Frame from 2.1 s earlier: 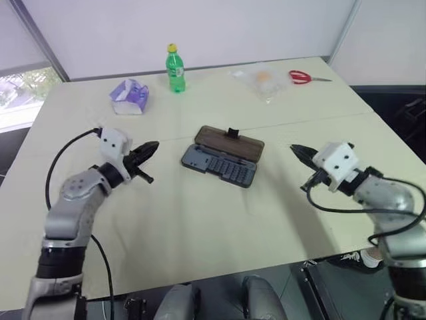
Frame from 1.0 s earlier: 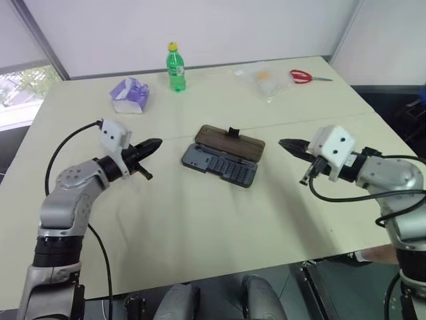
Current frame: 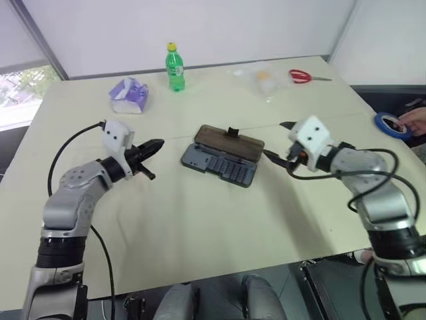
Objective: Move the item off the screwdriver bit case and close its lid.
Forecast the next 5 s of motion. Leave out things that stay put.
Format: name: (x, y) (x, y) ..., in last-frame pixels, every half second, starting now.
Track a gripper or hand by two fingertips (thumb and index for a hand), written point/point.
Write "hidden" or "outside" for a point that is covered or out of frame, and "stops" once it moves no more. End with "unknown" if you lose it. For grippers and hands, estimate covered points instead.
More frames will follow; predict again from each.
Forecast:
dark screwdriver bit case: (223, 156) (220, 155) (220, 158) (224, 164) (227, 177) (228, 189) (232, 190) (233, 193) (235, 195) stops
blue tape roll: (393, 125) (387, 119) (396, 108) (407, 99) hidden hidden hidden hidden hidden hidden hidden
left gripper: (164, 139)/(164, 141) (168, 144)/(169, 146) (169, 146)/(169, 148) (168, 147)/(169, 149) (167, 147)/(168, 149) (167, 148)/(167, 150) (168, 149)/(168, 151) (171, 151)/(171, 154) (174, 154)/(174, 156) (190, 178)/(191, 180) (212, 215)/(211, 217)
right gripper: (262, 151)/(279, 124) (250, 145)/(268, 131) (247, 146)/(257, 139) (246, 148)/(249, 145) (246, 155)/(249, 153) (246, 165)/(250, 163) (250, 167)/(254, 165) (252, 167)/(256, 164) (253, 167)/(258, 163) (246, 156)/(263, 145) (239, 153)/(256, 137)
human hand: (399, 122)/(395, 126) (393, 116)/(391, 121) (400, 94)/(395, 106) (409, 75)/(401, 93) outside outside outside outside outside outside outside

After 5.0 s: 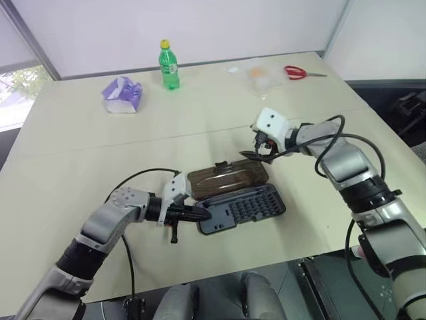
dark screwdriver bit case: (236, 195) (235, 196) (234, 196) (233, 196) (230, 195) (230, 195) (225, 192) (220, 187) stops
left gripper: (212, 215)/(211, 217) (214, 213)/(214, 216) (216, 213)/(215, 215) (217, 212)/(216, 214) (216, 211)/(216, 213) (215, 210)/(215, 213) (213, 209)/(213, 212) (208, 194)/(208, 196) (192, 152)/(193, 154) (181, 137)/(181, 139) (190, 166)/(191, 169)
right gripper: (239, 153)/(256, 137) (238, 157)/(249, 142) (235, 162)/(242, 149) (233, 166)/(235, 156) (229, 166)/(232, 156) (225, 166)/(230, 152) (229, 170)/(231, 156) (233, 169)/(230, 158) (230, 159)/(224, 152) (226, 156)/(222, 150) (229, 156)/(226, 145)

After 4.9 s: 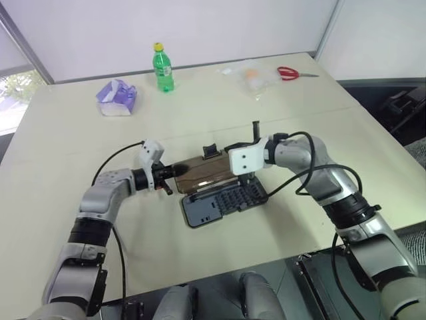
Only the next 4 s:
dark screwdriver bit case: (220, 187) (223, 189) (228, 196) (231, 202) (231, 202) (231, 202) (229, 201) (229, 202) (230, 207)
left gripper: (189, 166)/(190, 169) (195, 169)/(195, 171) (206, 179)/(206, 182) (222, 210)/(222, 213) (224, 177)/(224, 179) (225, 174)/(225, 176) (228, 179)/(228, 181) (224, 183)/(224, 186) (217, 186)/(216, 188)
right gripper: (228, 155)/(224, 149) (239, 156)/(240, 133) (257, 150)/(262, 125) (258, 155)/(264, 131) (251, 175)/(252, 171) (242, 216)/(242, 213) (233, 214)/(234, 211) (231, 211)/(232, 209) (252, 219)/(253, 217)

